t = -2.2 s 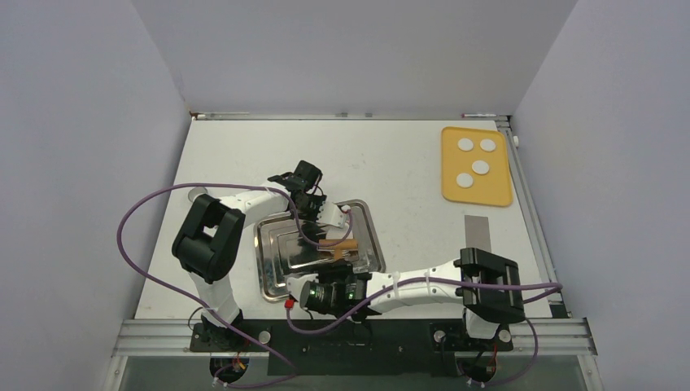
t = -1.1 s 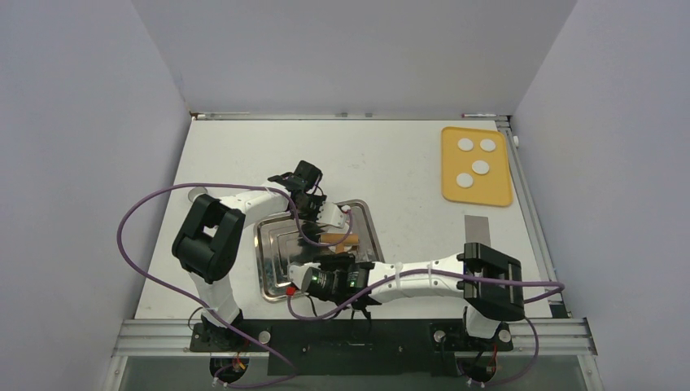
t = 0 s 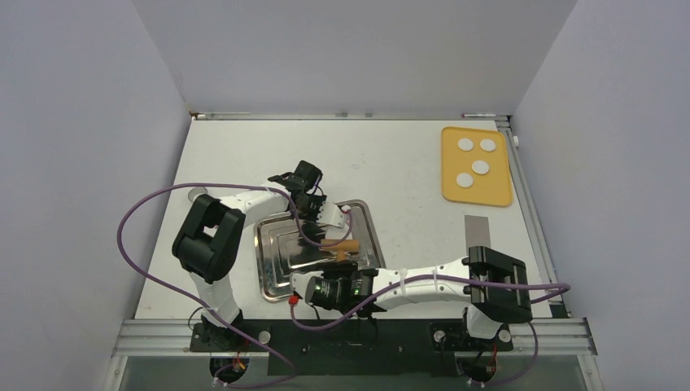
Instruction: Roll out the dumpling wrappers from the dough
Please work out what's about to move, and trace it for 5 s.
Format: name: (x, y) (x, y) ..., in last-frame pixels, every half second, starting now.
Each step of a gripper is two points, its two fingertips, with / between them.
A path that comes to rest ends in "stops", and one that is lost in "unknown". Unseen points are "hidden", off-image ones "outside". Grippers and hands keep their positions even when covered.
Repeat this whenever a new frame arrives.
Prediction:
robot's right gripper: (345, 275)/(345, 265) (346, 279)/(346, 268) (345, 276)/(345, 266) (342, 272)/(342, 261) (341, 269)/(340, 258) (343, 280)/(342, 268) (343, 286)/(342, 274) (341, 277)/(341, 265) (341, 271)/(341, 259) (344, 272)/(344, 260) (353, 301)/(353, 297)

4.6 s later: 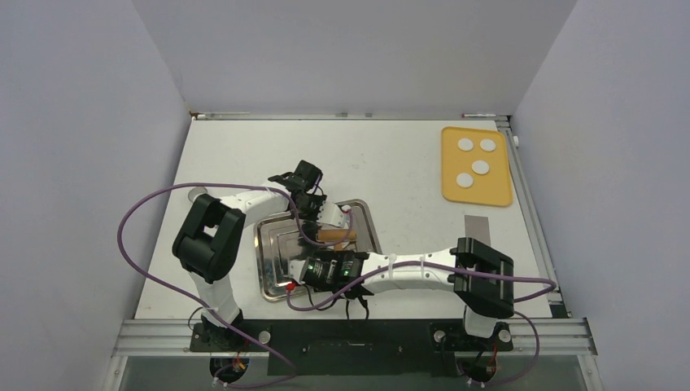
wooden dough roller: (337, 255) (341, 267) (338, 265) (337, 265) (337, 265) (338, 265) (341, 265) (341, 266) (343, 266) (346, 223) (348, 219)
robot's left gripper: (308, 214)/(308, 214) (308, 214)/(308, 214) (308, 214)/(308, 214) (307, 210)/(305, 225) (327, 209)/(316, 231) (349, 265)/(329, 277) (346, 258)/(335, 263) (345, 266)/(335, 269) (341, 269)/(339, 269) (358, 231)/(355, 235) (356, 211)/(356, 216)
robot's right gripper: (344, 272)/(344, 260) (355, 301)/(355, 297) (344, 251)/(344, 250) (341, 264)/(354, 248) (375, 224)/(398, 215) (383, 221)/(405, 215) (382, 222)/(404, 215) (389, 223)/(413, 216) (392, 209)/(419, 206) (399, 193)/(424, 195) (368, 204)/(385, 206)

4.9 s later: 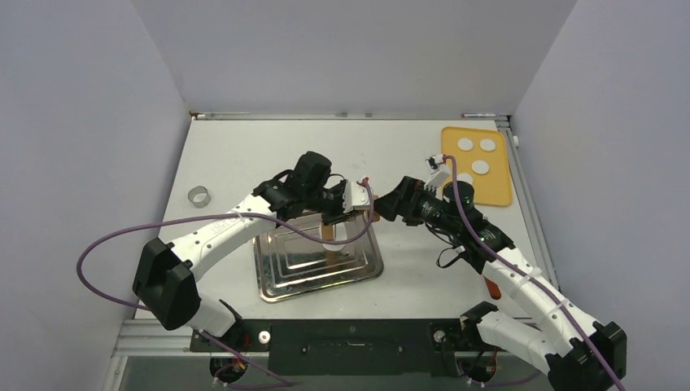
wooden dough roller: (347, 219) (351, 217) (353, 215) (375, 196) (378, 203) (367, 227) (350, 250) (350, 242) (355, 235) (360, 245) (363, 241)
robot's left gripper: (355, 212)/(355, 217) (359, 210)/(360, 215) (357, 204)/(359, 218) (308, 176)/(318, 199) (285, 201)/(297, 219) (298, 215)/(298, 216) (298, 217)/(298, 217) (299, 210)/(297, 225) (308, 214)/(308, 216) (322, 213)/(322, 213) (310, 207)/(309, 209)
robot's right gripper: (370, 204)/(388, 207) (356, 206)/(366, 209) (353, 208)/(357, 209) (368, 189)/(373, 188) (373, 210)/(377, 204) (367, 221)/(370, 214) (342, 255)/(340, 248) (347, 239)/(347, 232) (353, 230)/(354, 223) (362, 242)/(363, 234) (367, 236)/(367, 229)

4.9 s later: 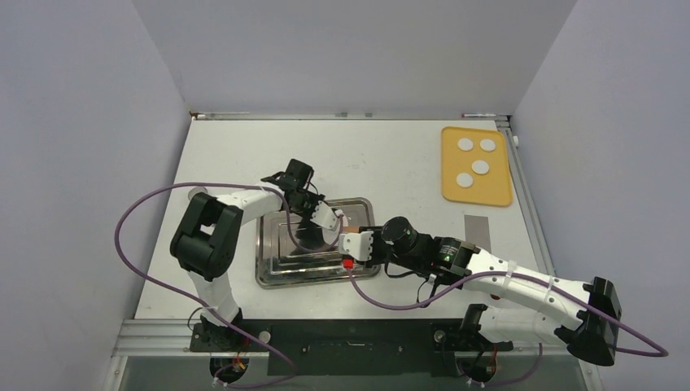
wooden dough roller: (363, 244) (358, 225) (353, 213) (349, 216) (343, 224) (338, 233) (338, 236) (337, 235) stops
robot's left gripper: (311, 206)/(311, 207) (283, 196)/(282, 214) (268, 205)/(272, 221) (271, 205)/(271, 205) (274, 196)/(274, 196) (286, 191)/(286, 206) (309, 197)/(309, 200) stops
robot's right gripper: (366, 241)/(366, 233) (363, 215)/(365, 208) (357, 212)/(360, 205) (355, 213)/(356, 206) (336, 222)/(336, 215) (334, 231)/(333, 225) (335, 236)/(334, 229) (335, 236)/(334, 230) (332, 235)/(331, 228) (331, 229)/(330, 223) (332, 225)/(332, 219)

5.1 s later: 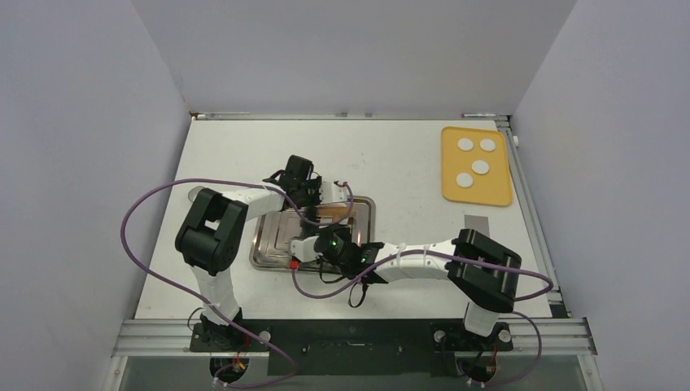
wooden dough roller: (335, 231) (337, 236) (337, 238) (337, 231) (337, 230) (337, 247) (361, 224) (378, 187) (365, 182) (360, 197) (366, 208)
robot's right gripper: (333, 234)/(333, 228) (334, 229)/(335, 223) (335, 228)/(335, 222) (335, 233)/(336, 226) (334, 243)/(335, 235) (332, 253)/(332, 244) (356, 224)/(360, 218) (373, 176)/(379, 174) (356, 179)/(361, 177) (353, 188)/(358, 186) (353, 203)/(358, 201)

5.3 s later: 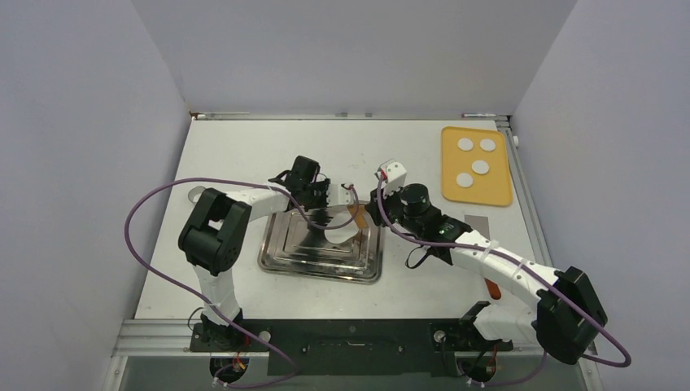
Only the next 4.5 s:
wooden dough roller: (374, 212) (366, 229) (358, 241) (351, 233) (348, 232) (339, 233) (331, 234) (329, 237) (330, 241) (330, 245)
robot's right gripper: (366, 206)/(371, 202) (383, 216)/(387, 210) (353, 238)/(353, 231) (345, 237)/(346, 231) (340, 240)/(341, 234) (340, 252)/(341, 245) (332, 234)/(333, 227) (319, 240)/(319, 234) (326, 250)/(325, 244) (328, 247)/(328, 241)

